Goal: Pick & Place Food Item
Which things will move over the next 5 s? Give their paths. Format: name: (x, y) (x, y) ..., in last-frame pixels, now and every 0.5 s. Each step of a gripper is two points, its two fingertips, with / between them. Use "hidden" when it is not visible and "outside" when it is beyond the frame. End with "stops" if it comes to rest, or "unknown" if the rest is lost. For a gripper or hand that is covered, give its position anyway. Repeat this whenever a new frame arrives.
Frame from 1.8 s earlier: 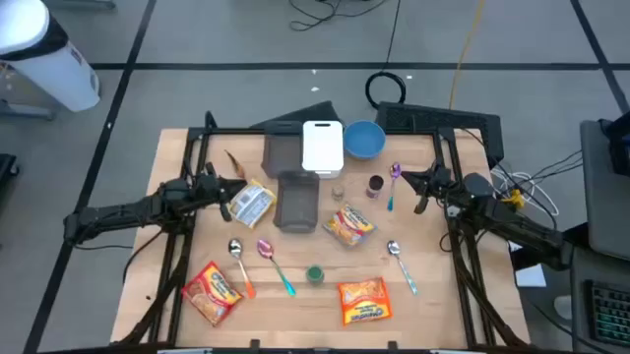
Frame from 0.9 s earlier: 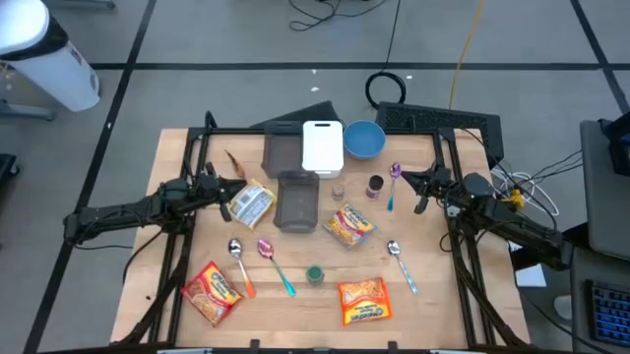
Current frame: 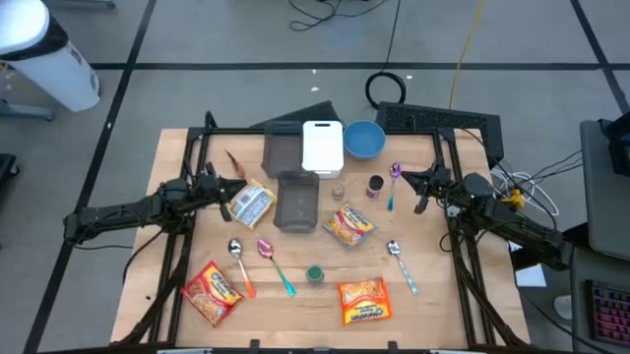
robot's left gripper: (248, 182)/(249, 184) (248, 182)/(249, 184) (248, 182)/(249, 184) (248, 182)/(249, 184) (248, 182)/(249, 184) (248, 182)/(249, 184) (248, 182)/(249, 184) (247, 180)/(248, 182) (240, 171)/(239, 172) (234, 162)/(233, 163) (219, 150)/(223, 153)
robot's right gripper: (400, 174)/(400, 174) (400, 174)/(400, 174) (405, 165)/(405, 165) (414, 131)/(414, 131) (347, 137)/(347, 137) (337, 145)/(337, 145) (336, 146)/(336, 146) (337, 138)/(337, 138) stops

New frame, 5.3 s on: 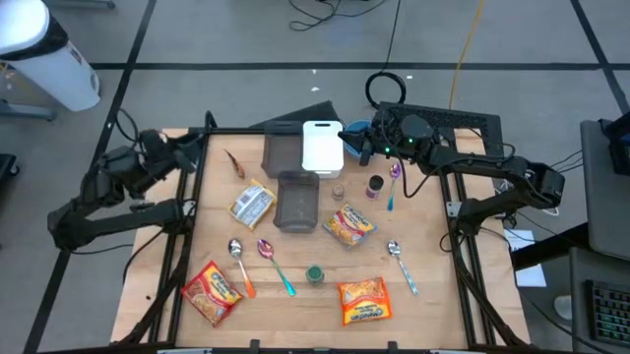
robot's left gripper: (202, 131)/(211, 135) (211, 132)/(224, 134) (227, 151)/(237, 156) (203, 190)/(212, 196) (207, 189)/(215, 196) (210, 187)/(216, 195) (205, 200)/(210, 208) (197, 232)/(204, 239) (207, 252)/(213, 260) (203, 263)/(208, 271) (205, 264)/(211, 272)
robot's right gripper: (338, 134)/(338, 134) (338, 134)/(338, 134) (338, 138)/(338, 138) (337, 140)/(337, 140) (337, 138)/(337, 138) (338, 130)/(338, 130) (333, 151)/(333, 149) (332, 197)/(331, 188) (336, 231)/(331, 220) (331, 223)/(328, 212) (331, 220)/(327, 210)

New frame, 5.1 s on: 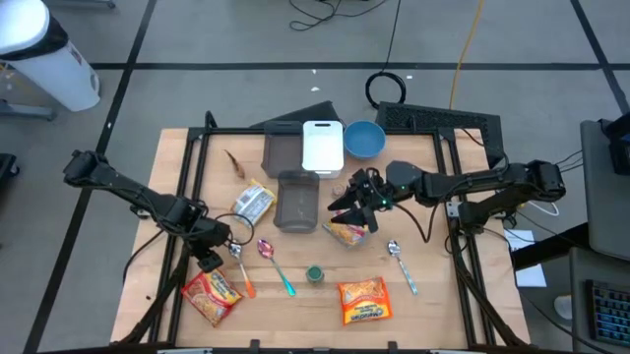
red ramen packet: (212, 293) (212, 293) (212, 293) (213, 290) (214, 287) (219, 271) (229, 258) (249, 244) (276, 222) (295, 219) (295, 219)
robot's left gripper: (204, 265)/(210, 273) (201, 269)/(206, 276) (204, 272)/(204, 273) (199, 279)/(199, 279) (212, 274)/(212, 274) (215, 268)/(215, 268) (225, 251)/(225, 251) (246, 231)/(246, 231) (274, 214)/(274, 214) (290, 211)/(290, 211) (291, 212)/(291, 212)
robot's right gripper: (331, 220)/(327, 209) (331, 219)/(327, 209) (331, 220)/(327, 209) (331, 220)/(327, 208) (330, 217)/(327, 205) (329, 215)/(326, 203) (329, 212)/(326, 200) (328, 209)/(323, 195) (327, 206)/(322, 190) (319, 211)/(314, 195) (311, 206)/(305, 191)

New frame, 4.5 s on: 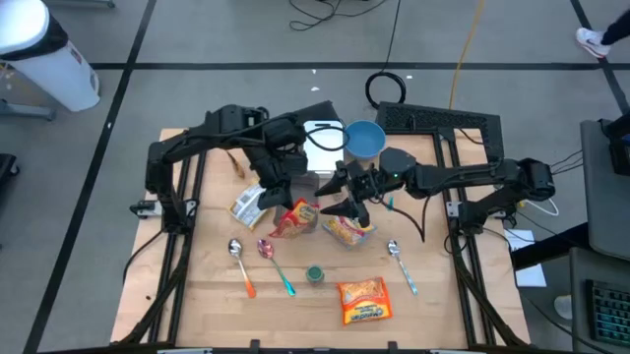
red ramen packet: (295, 219) (295, 219) (295, 219) (296, 220) (297, 220) (299, 216) (303, 210) (310, 196) (317, 181) (323, 169) (324, 161)
robot's left gripper: (290, 211)/(290, 211) (291, 212)/(291, 212) (291, 212)/(291, 212) (293, 211)/(293, 211) (293, 211)/(293, 211) (297, 198)/(297, 200) (286, 184)/(286, 188) (261, 143)/(263, 148) (264, 129)/(268, 137) (276, 120)/(283, 137) (307, 134)/(311, 153)
robot's right gripper: (319, 211)/(314, 195) (311, 206)/(305, 191) (309, 208)/(302, 194) (308, 210)/(303, 200) (306, 206)/(305, 205) (305, 205)/(305, 205) (310, 192)/(310, 192) (328, 169)/(328, 169) (331, 162)/(331, 162) (334, 147)/(334, 147) (333, 146)/(333, 146)

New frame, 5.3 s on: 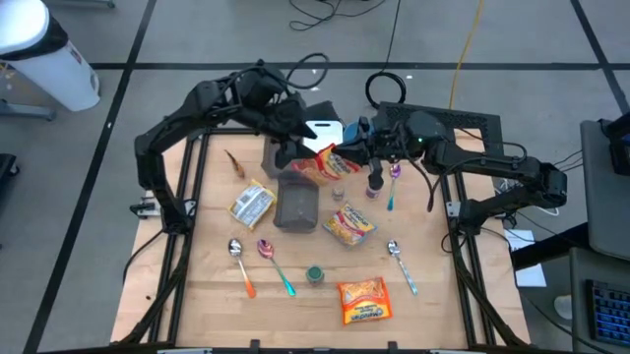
red ramen packet: (325, 164) (325, 163) (326, 161) (327, 159) (327, 158) (325, 160) (321, 164) (303, 152) (294, 161) (294, 167) (296, 170)
robot's left gripper: (316, 137)/(318, 155) (317, 139)/(319, 158) (316, 142)/(318, 160) (317, 145)/(318, 153) (318, 149)/(318, 150) (318, 149)/(318, 149) (313, 153)/(313, 154) (291, 142)/(291, 142) (287, 151)/(287, 151) (295, 163)/(295, 163) (294, 158)/(294, 158)
robot's right gripper: (332, 149)/(332, 149) (332, 148)/(332, 148) (333, 146)/(333, 146) (333, 146)/(333, 146) (333, 146)/(333, 146) (333, 146)/(333, 146) (336, 141)/(334, 133) (337, 138)/(337, 128) (339, 155)/(342, 148) (356, 174)/(354, 170) (368, 174)/(366, 171)

